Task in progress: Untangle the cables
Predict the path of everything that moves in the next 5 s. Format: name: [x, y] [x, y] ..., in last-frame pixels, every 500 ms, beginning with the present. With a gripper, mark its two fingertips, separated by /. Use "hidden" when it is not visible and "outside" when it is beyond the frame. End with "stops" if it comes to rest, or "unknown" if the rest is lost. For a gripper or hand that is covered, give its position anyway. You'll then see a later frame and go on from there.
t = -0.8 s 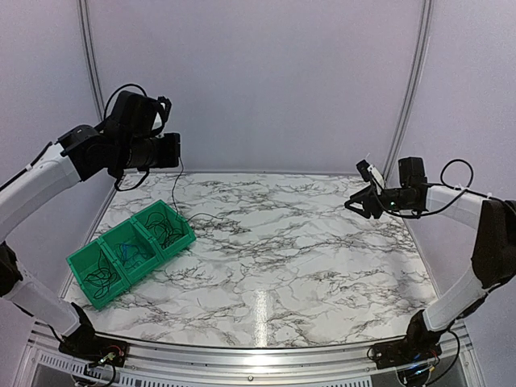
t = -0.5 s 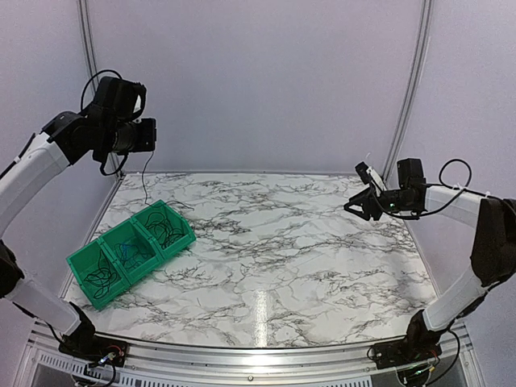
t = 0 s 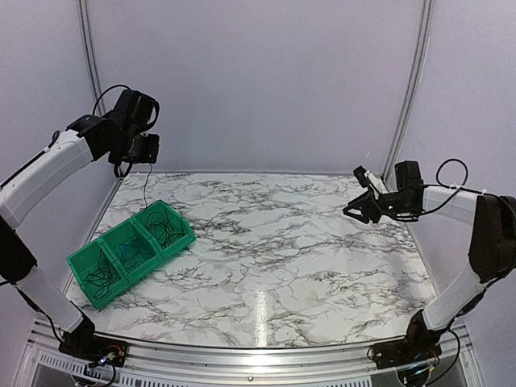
thin black cable: [154, 210] [151, 190] [152, 201] [153, 209] [158, 207] [163, 207] [162, 214] [162, 220] [162, 226] stops
robot's left gripper: [145, 151]/[145, 151] [147, 130]/[147, 130] [142, 134]/[142, 134] [143, 150]/[143, 150] [147, 144]/[147, 144] [153, 151]/[153, 151] [141, 153]/[142, 153] [152, 177]/[152, 177] [161, 195]/[161, 195] [161, 211]/[161, 211] [159, 218]/[169, 218]
robot's right gripper: [344, 211]/[349, 205] [344, 213]/[349, 207] [343, 215]/[348, 209] [343, 216]/[348, 210] [343, 216]/[348, 211] [343, 217]/[347, 211] [342, 218]/[347, 212] [342, 218]/[347, 212] [340, 221]/[345, 216] [334, 226]/[339, 220] [334, 229]/[338, 223]

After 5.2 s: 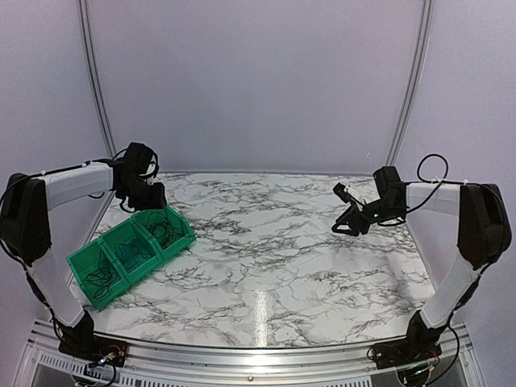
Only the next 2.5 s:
robot's left gripper: [152, 206]/[165, 205] [163, 225]/[179, 227] [165, 238]/[174, 241] [164, 230]/[164, 230] [149, 224]/[149, 225] [156, 222]/[156, 222]

